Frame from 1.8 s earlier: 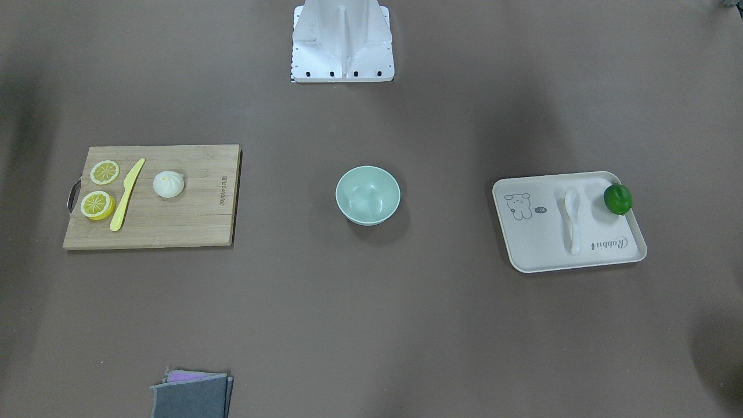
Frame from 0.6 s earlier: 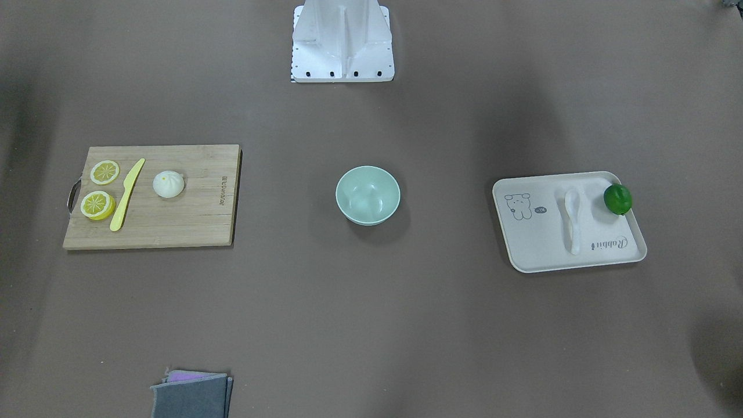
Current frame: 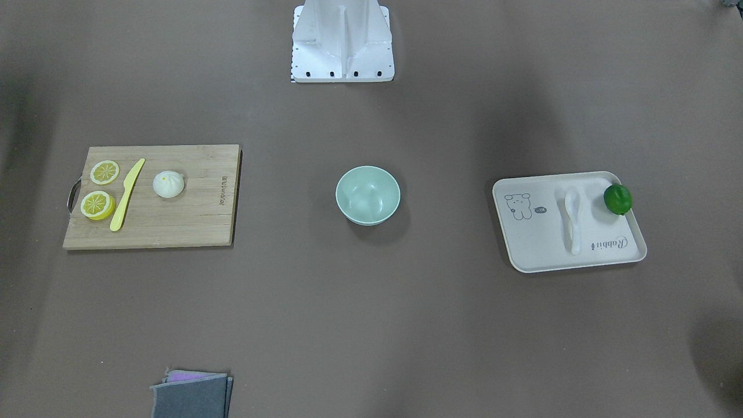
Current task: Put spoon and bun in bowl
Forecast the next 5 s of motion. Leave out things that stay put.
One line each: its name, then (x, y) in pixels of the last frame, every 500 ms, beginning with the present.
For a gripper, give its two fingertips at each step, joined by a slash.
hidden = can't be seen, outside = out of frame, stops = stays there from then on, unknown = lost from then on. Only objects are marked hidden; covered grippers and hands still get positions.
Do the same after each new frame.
white plastic spoon: (572, 218) (572, 218) (572, 218) (572, 218) (572, 218) (572, 218) (572, 218) (572, 218) (572, 218) (484, 209) (401, 200)
robot's left gripper: outside outside outside (711, 182)/(665, 173) (653, 216)/(609, 206) (610, 234)/(575, 226) (589, 232)/(566, 227) (576, 228)/(569, 227) (546, 224)/(539, 223) (451, 209)/(444, 208) (405, 201)/(398, 199)
robot's right gripper: outside outside outside (25, 171)/outside (99, 171)/(51, 178) (128, 168)/(82, 177) (136, 166)/(90, 175) (137, 166)/(91, 175) (147, 168)/(102, 176) (170, 171)/(129, 178) (178, 179)/(145, 186)

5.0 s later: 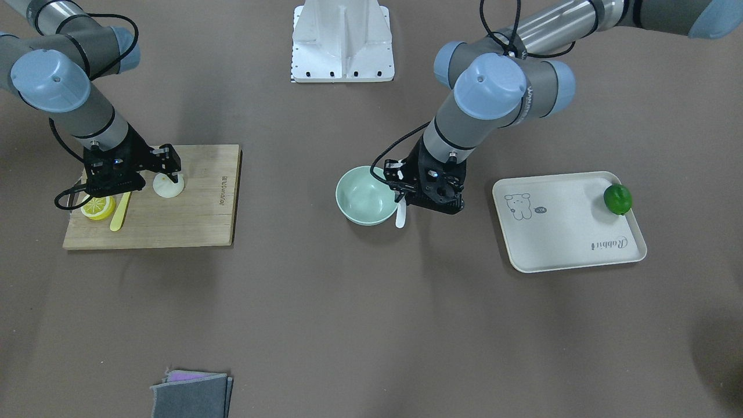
white plastic spoon: (402, 200) (392, 203) (383, 207) (373, 210) stops
round white bun: (168, 183) (180, 183) (192, 183) (204, 183) (256, 183) (310, 182) (364, 181) (363, 188) (360, 194) stops
robot's left gripper: (407, 201)/(400, 199) (385, 195)/(378, 193) (381, 201)/(374, 200) (377, 211)/(369, 208) (417, 219)/(380, 208) (523, 216)/(482, 197) (548, 215)/(507, 197) (585, 217)/(544, 204) (675, 219)/(631, 206) outside outside
robot's right gripper: (178, 178)/(145, 186) (173, 181)/(158, 184) (178, 176)/(174, 177) (202, 180)/(198, 181) (264, 181)/(261, 182) (338, 188)/(335, 188) (374, 183)/(363, 185) (330, 198)/(291, 202) (130, 227)/(83, 234) outside outside

